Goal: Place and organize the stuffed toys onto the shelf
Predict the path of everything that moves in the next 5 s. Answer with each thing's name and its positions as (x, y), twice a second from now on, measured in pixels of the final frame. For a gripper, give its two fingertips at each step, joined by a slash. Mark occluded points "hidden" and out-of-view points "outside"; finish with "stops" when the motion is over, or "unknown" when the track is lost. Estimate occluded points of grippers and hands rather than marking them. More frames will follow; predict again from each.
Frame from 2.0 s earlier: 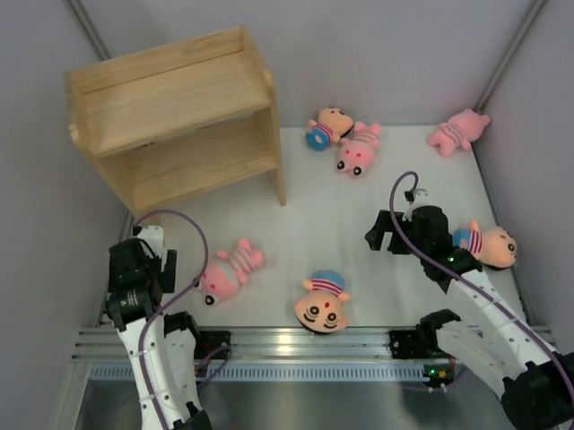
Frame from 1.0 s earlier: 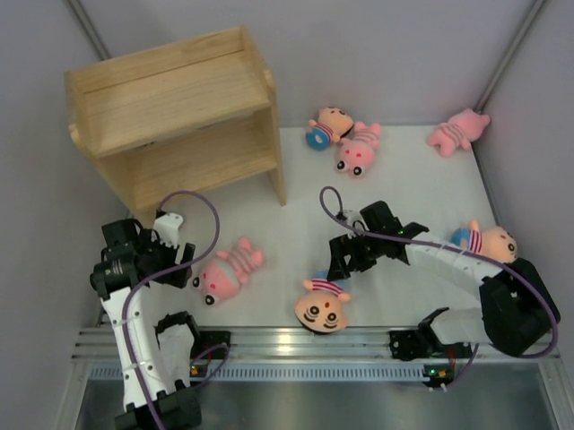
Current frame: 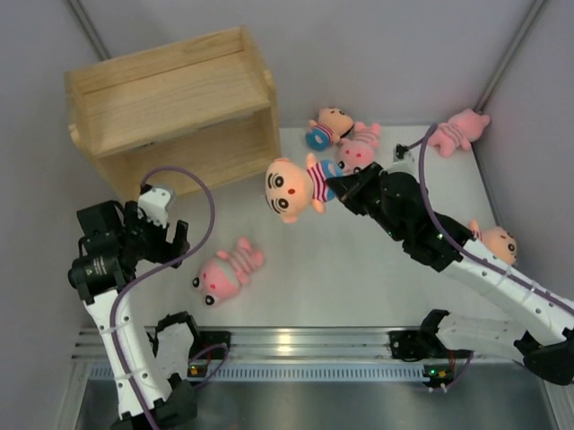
boy plush doll in blue shorts: (301, 187) (248, 109) (196, 105) (197, 95) (215, 75) (211, 58) (217, 65) (216, 70) (223, 71) (217, 72) (203, 70)
robot's left gripper: (157, 233)/(188, 245) (128, 161)/(174, 182) (138, 111)/(176, 129) (157, 93)/(157, 93) (186, 71)/(186, 71) (160, 47)/(186, 54) (152, 49)/(189, 60) (160, 55)/(197, 75) (207, 77)/(234, 100) (221, 95)/(221, 95) (191, 90)/(201, 97)
robot's right gripper: (328, 180)/(329, 181) (283, 117)/(283, 117) (231, 113)/(232, 114) (210, 120)/(215, 125) (221, 131)/(244, 139) (247, 105)/(272, 107) (282, 108)/(307, 108) (281, 125)/(305, 122) (294, 143)/(318, 140) (303, 147)/(326, 145) (311, 146)/(335, 145)

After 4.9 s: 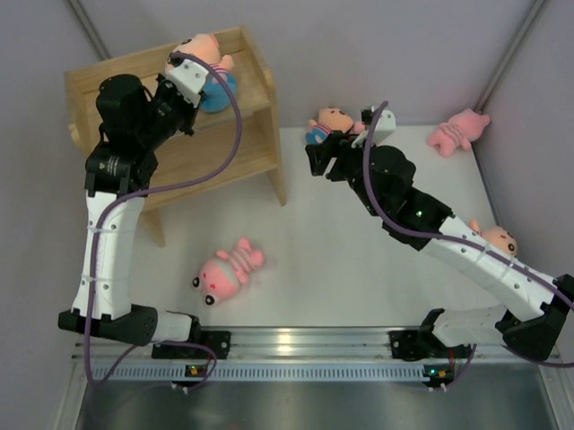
boy plush doll in blue shorts: (329, 128) (329, 128) (329, 128) (329, 128) (327, 126) (347, 122) (309, 141) (248, 177) (188, 211) (163, 191) (140, 101)
pink striped plush toy: (359, 150) (359, 150) (359, 150) (359, 150) (360, 150) (373, 161) (373, 171) stops
robot's left gripper: (200, 93)/(203, 95) (173, 83)/(207, 105) (155, 146)/(193, 168) (171, 189)/(204, 214) (180, 196)/(209, 222) (187, 206)/(212, 235) (184, 220)/(209, 257) (186, 238)/(210, 282) (178, 235)/(205, 279) (173, 235)/(173, 235) (135, 122)/(135, 122)
robot's right gripper: (308, 146)/(332, 145) (326, 137)/(351, 139) (323, 123)/(342, 132) (324, 130)/(339, 143) (328, 137)/(328, 137) (352, 133)/(352, 133) (319, 155)/(320, 155) (249, 208)/(250, 207) (208, 222)/(208, 221) (193, 228)/(203, 221) (295, 186)/(309, 178)

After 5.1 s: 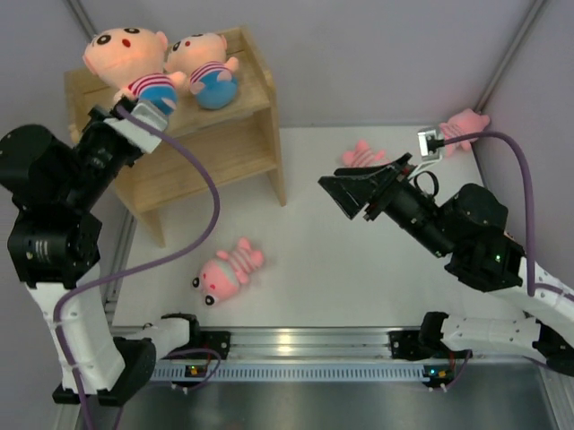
boy plush doll in blue shorts: (203, 69) (203, 69) (207, 68) (216, 65) stops
boy plush doll in blue shorts: (135, 69) (118, 69) (140, 77) (159, 75) stops
pink striped plush toy: (373, 171) (373, 171) (373, 171) (373, 171) (373, 171) (373, 171) (370, 171) (352, 179) (279, 229) (247, 235) (237, 213)
robot's left gripper: (142, 102)/(142, 102) (133, 92)/(133, 92) (150, 99)/(150, 99) (172, 95)/(172, 95) (132, 94)/(167, 119) (120, 130)/(162, 149) (156, 208)/(191, 231) (189, 227)/(211, 254) (218, 225)/(230, 261) (224, 242)/(228, 258) (218, 226)/(218, 226)
robot's right gripper: (320, 177)/(335, 169) (332, 179)/(350, 172) (339, 175)/(359, 170) (371, 168)/(400, 171) (455, 206)/(481, 232) (417, 180)/(440, 199) (372, 178)/(384, 185) (366, 180)/(367, 180) (294, 218)/(294, 217) (265, 227)/(265, 226) (282, 218)/(300, 188)

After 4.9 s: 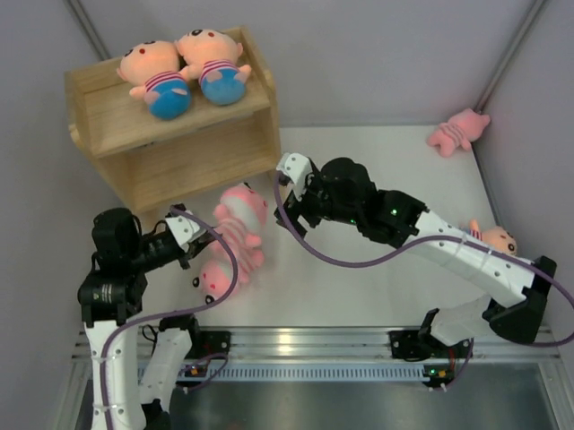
pink striped plush toy: (239, 220) (224, 159) (238, 155) (236, 148) (239, 150) (239, 150) (239, 150) (238, 149) (235, 141) (238, 147) (236, 147)
robot's left gripper: (220, 231)/(220, 232) (211, 169)/(211, 169) (225, 159)/(226, 159) (226, 153)/(232, 155) (220, 157)/(241, 164) (217, 163)/(238, 173) (250, 188)/(250, 188) (254, 187)/(254, 187) (257, 168)/(257, 168) (230, 207)/(235, 215) (190, 239)/(200, 249)
robot's right gripper: (277, 221)/(294, 191) (296, 212)/(319, 184) (298, 212)/(321, 185) (298, 212)/(322, 186) (297, 220)/(320, 194) (285, 233)/(305, 208) (284, 237)/(303, 212) (286, 233)/(306, 209) (289, 231)/(310, 208) (272, 249)/(291, 226) (240, 244)/(254, 226)

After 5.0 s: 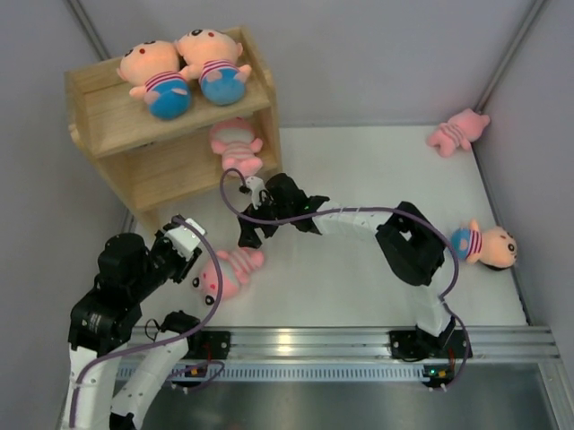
pink striped plush toy: (228, 272) (225, 277) (210, 235) (195, 203) (181, 170) (180, 170) (181, 165) (179, 166) (181, 166) (202, 166) (198, 159)
robot's left gripper: (189, 239)/(200, 249) (180, 240)/(191, 249) (139, 229)/(155, 233) (123, 231)/(140, 234) (125, 235)/(141, 237) (128, 232)/(147, 236) (153, 202)/(177, 212) (172, 186)/(196, 202) (182, 186)/(188, 191) (199, 193)/(199, 193) (190, 179)/(190, 179)
robot's right gripper: (239, 245)/(253, 228) (239, 252)/(239, 252) (227, 208)/(228, 208) (227, 177)/(228, 177) (204, 168)/(205, 168) (201, 171)/(203, 173) (203, 176)/(220, 188) (234, 178)/(254, 185) (272, 188)/(292, 192) (297, 188)/(317, 193) (312, 186)/(332, 191)

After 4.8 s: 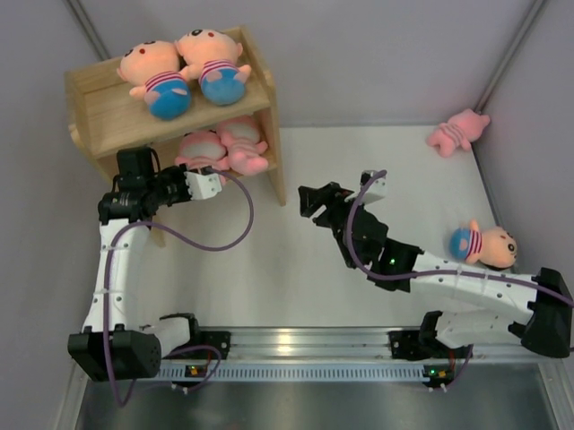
pink striped plush toy: (203, 158) (191, 160) (188, 160) (184, 161) (184, 158) stops
pink striped plush toy: (458, 132) (458, 132) (458, 132) (458, 132) (458, 132) (458, 132) (458, 132) (458, 132) (452, 135) (435, 139) (343, 157)
robot's left gripper: (192, 180)/(192, 180) (185, 185)/(185, 185) (183, 182)/(183, 182) (178, 184)/(178, 184) (184, 177)/(184, 177) (180, 168)/(193, 183) (167, 176)/(186, 194) (166, 238)/(187, 253) (168, 249)/(187, 263) (174, 247)/(193, 260) (187, 226)/(209, 247)
robot's right gripper: (303, 186)/(323, 191) (324, 183)/(344, 189) (338, 180)/(359, 187) (350, 180)/(371, 187) (353, 180)/(374, 188) (354, 182)/(375, 189) (386, 167)/(413, 179) (448, 119)/(469, 137) (447, 136)/(459, 148) (440, 141)/(440, 142) (349, 145)/(350, 145)

